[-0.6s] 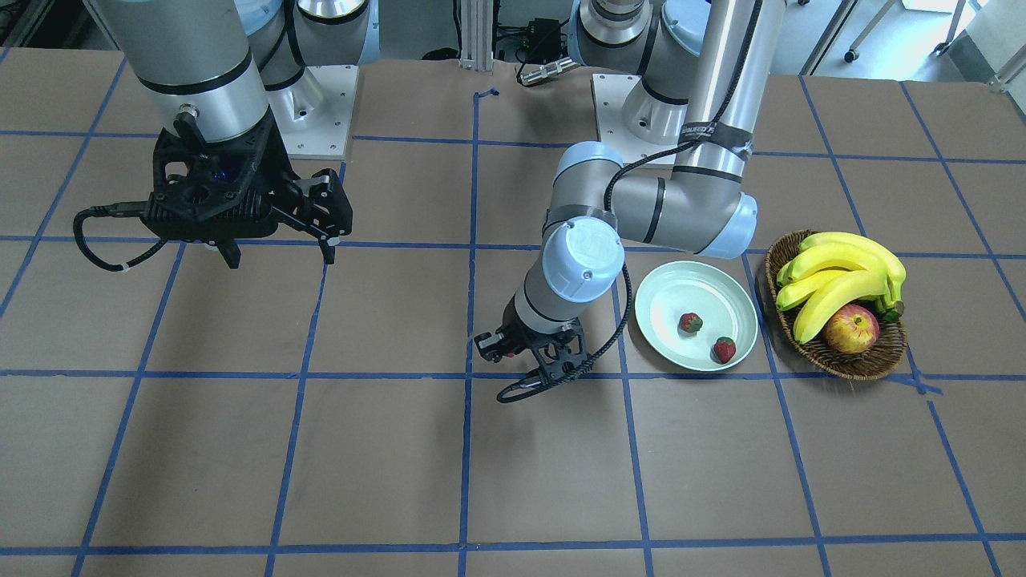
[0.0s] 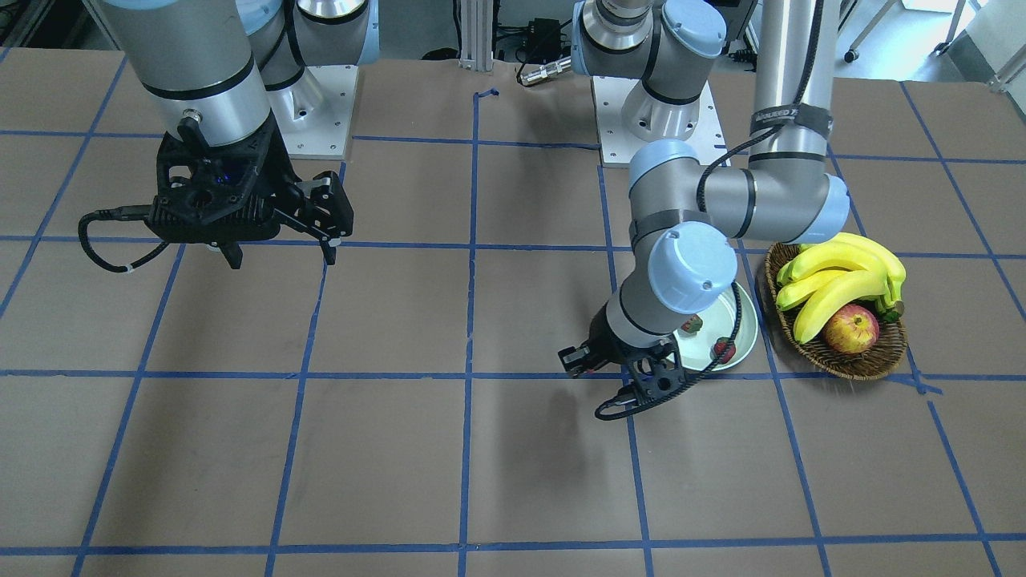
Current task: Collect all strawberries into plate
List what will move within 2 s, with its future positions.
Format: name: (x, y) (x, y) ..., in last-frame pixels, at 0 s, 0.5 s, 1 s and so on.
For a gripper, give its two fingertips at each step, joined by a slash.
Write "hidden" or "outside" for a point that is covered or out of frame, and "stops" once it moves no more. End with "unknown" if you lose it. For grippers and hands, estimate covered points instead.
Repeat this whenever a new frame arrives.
robot's left gripper: (627, 359)/(609, 366) (702, 325)/(683, 329) (704, 314)/(676, 320) (762, 300)/(700, 312) (808, 249)/(736, 264)

